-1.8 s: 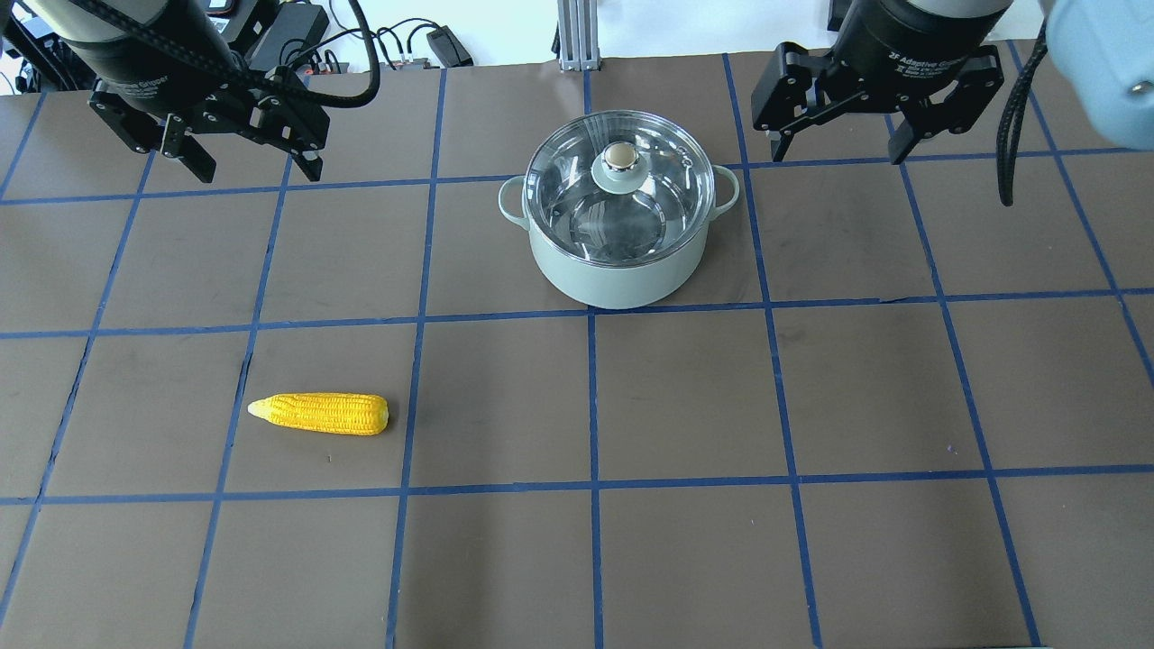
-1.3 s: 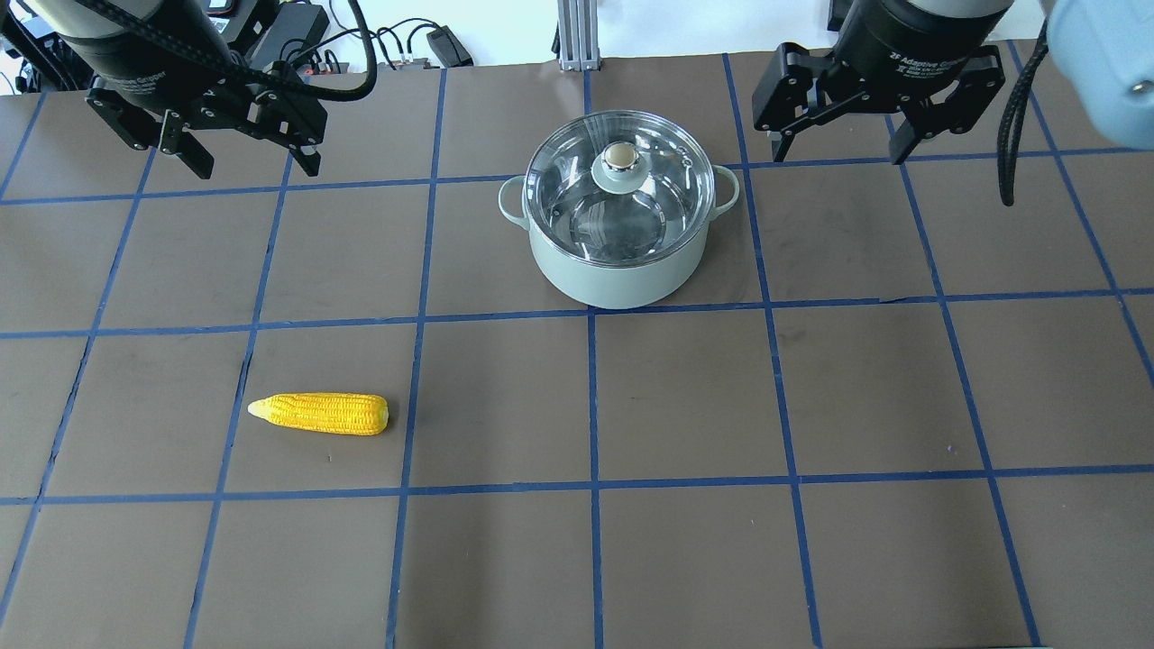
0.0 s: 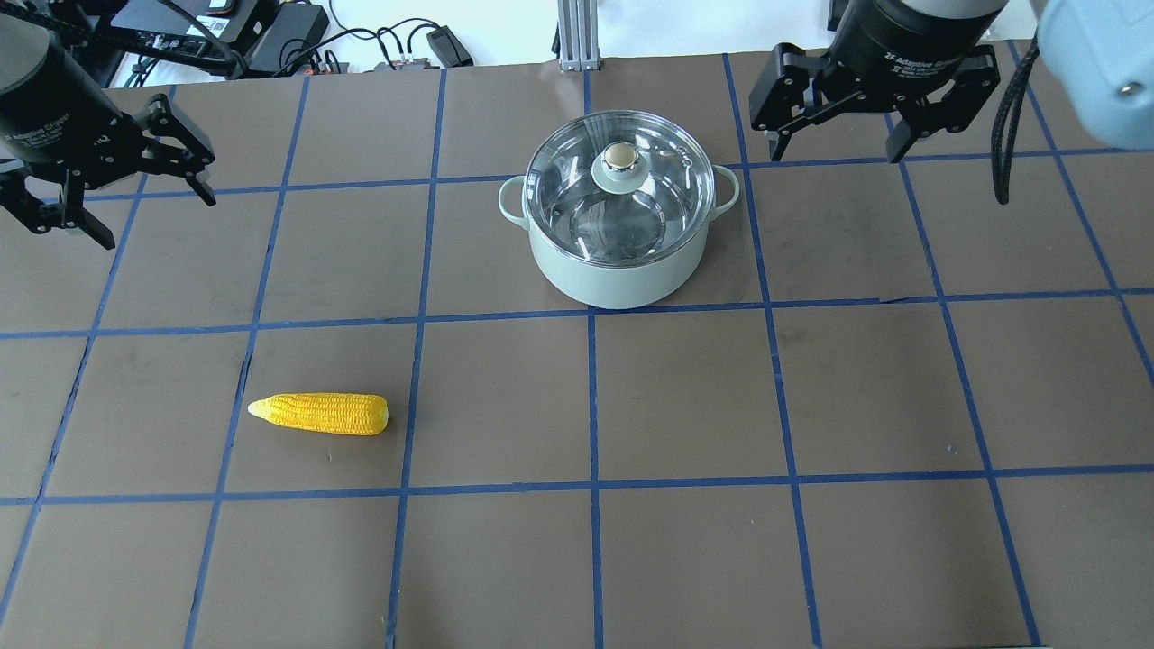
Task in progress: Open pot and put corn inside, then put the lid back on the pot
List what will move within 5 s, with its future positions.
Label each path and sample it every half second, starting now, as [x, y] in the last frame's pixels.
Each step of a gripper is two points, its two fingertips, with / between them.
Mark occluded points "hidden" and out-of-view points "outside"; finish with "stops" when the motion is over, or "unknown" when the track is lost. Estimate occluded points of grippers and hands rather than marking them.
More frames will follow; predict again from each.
glass pot lid with knob: [618, 186] [618, 186] [618, 186] [618, 186] [618, 186] [618, 184] [617, 181] [644, 161] [746, 138] [805, 167] [821, 183]
robot's left gripper: [118, 260]/[204, 207] [157, 319]/[214, 248] [237, 338]/[261, 269] [291, 392]/[311, 326] [308, 393]/[333, 326] [310, 394]/[334, 330] [293, 410]/[312, 347] [301, 419]/[314, 356] [308, 436]/[322, 374] [300, 455]/[317, 394] [309, 449]/[321, 404]
robot's right gripper: [770, 141]/[874, 144] [682, 102]/[771, 110] [577, 134]/[650, 144] [585, 149]/[651, 155] [593, 159]/[655, 165] [602, 162]/[645, 167] [603, 158]/[640, 162] [629, 117]/[670, 123] [733, 99]/[783, 102] [793, 131]/[848, 133] [800, 141]/[856, 142]

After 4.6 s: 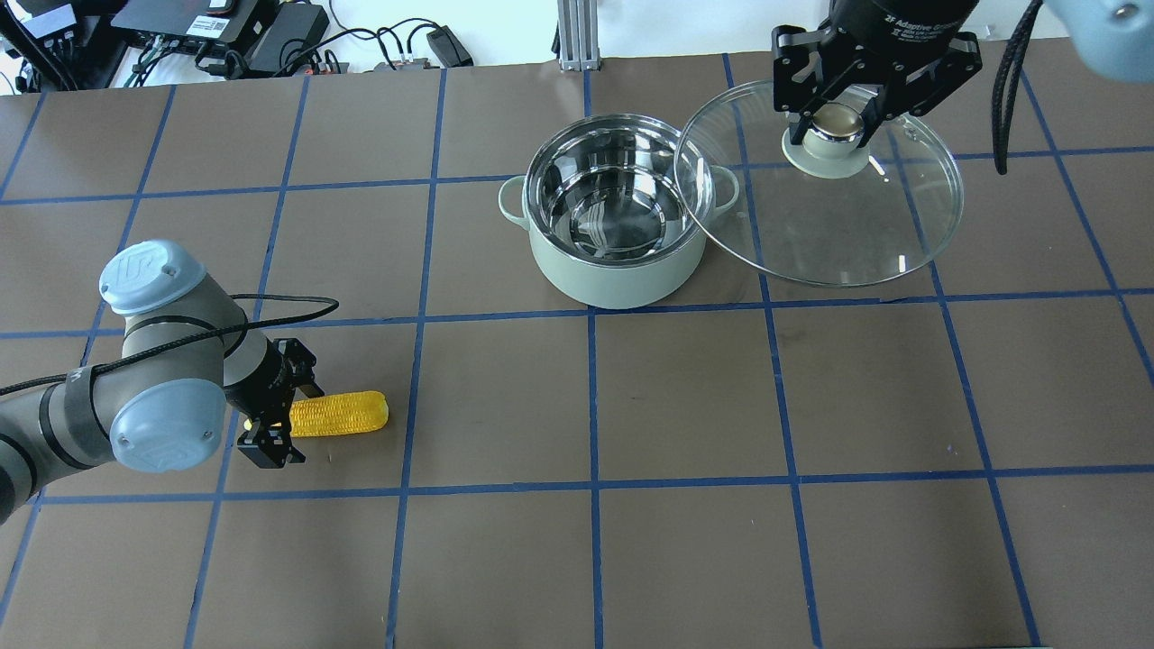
yellow corn cob: [323, 415] [328, 423] [324, 389] [321, 286] [368, 197] [477, 164] [559, 155] [595, 178] [613, 186] [622, 207] [626, 200]
glass pot lid with knob: [819, 180] [822, 184] [824, 184] [824, 184] [824, 184] [828, 184] [840, 185] [857, 189] stops
robot's left gripper: [298, 456]/[316, 397] [315, 440]/[323, 410] [313, 411]/[316, 391] [297, 301]/[300, 280] [356, 210]/[358, 187] [480, 165]/[481, 144] [550, 168]/[552, 148] [583, 187]/[585, 169] [603, 198]/[605, 180] [603, 196]/[607, 166] [589, 167]/[599, 98]
robot's right gripper: [796, 136]/[852, 139] [800, 142]/[856, 142] [800, 143]/[857, 143] [800, 142]/[857, 142] [801, 142]/[857, 142] [802, 142]/[858, 142] [816, 141]/[872, 141] [834, 145]/[891, 145] stops

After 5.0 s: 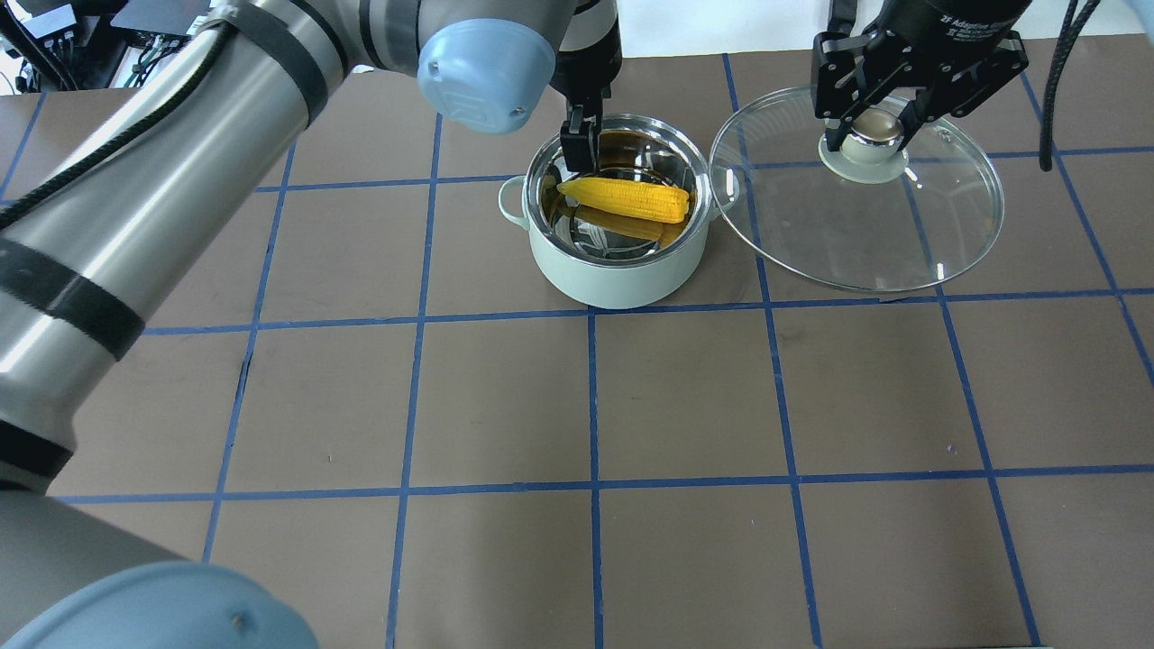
glass pot lid with knob: [856, 187] [806, 156] [691, 147] [638, 166] [617, 176] [618, 181] stops
robot's left gripper: [589, 167]/[599, 99] [501, 144]/[515, 68] [325, 110]/[353, 28] [204, 116]/[261, 33] [152, 121]/[250, 77] [172, 142]/[277, 129] [223, 173]/[325, 172] [251, 175]/[352, 176] [272, 201]/[367, 206] [277, 212]/[370, 216] [274, 214]/[368, 217]
robot's right gripper: [834, 143]/[890, 143] [827, 119]/[882, 119] [692, 107]/[740, 107] [604, 133]/[644, 134] [601, 148]/[639, 149] [602, 164]/[640, 164] stops

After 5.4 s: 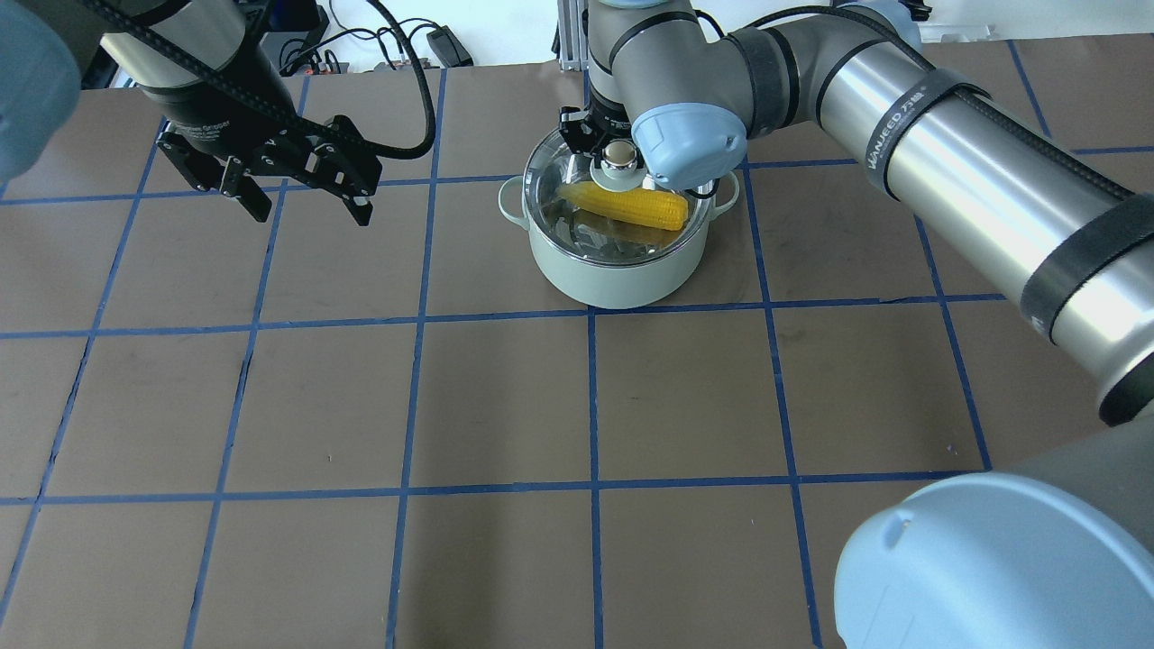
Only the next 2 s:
robot's left gripper: [271, 214]/[364, 217] [256, 207]/[350, 204] [246, 203]/[341, 194] [246, 204]/[341, 194] [232, 205]/[329, 197]
robot's right gripper: [602, 163]/[639, 163] [602, 165]/[640, 165] [592, 147]/[664, 146] [718, 150]/[811, 153] [795, 180]/[904, 184]

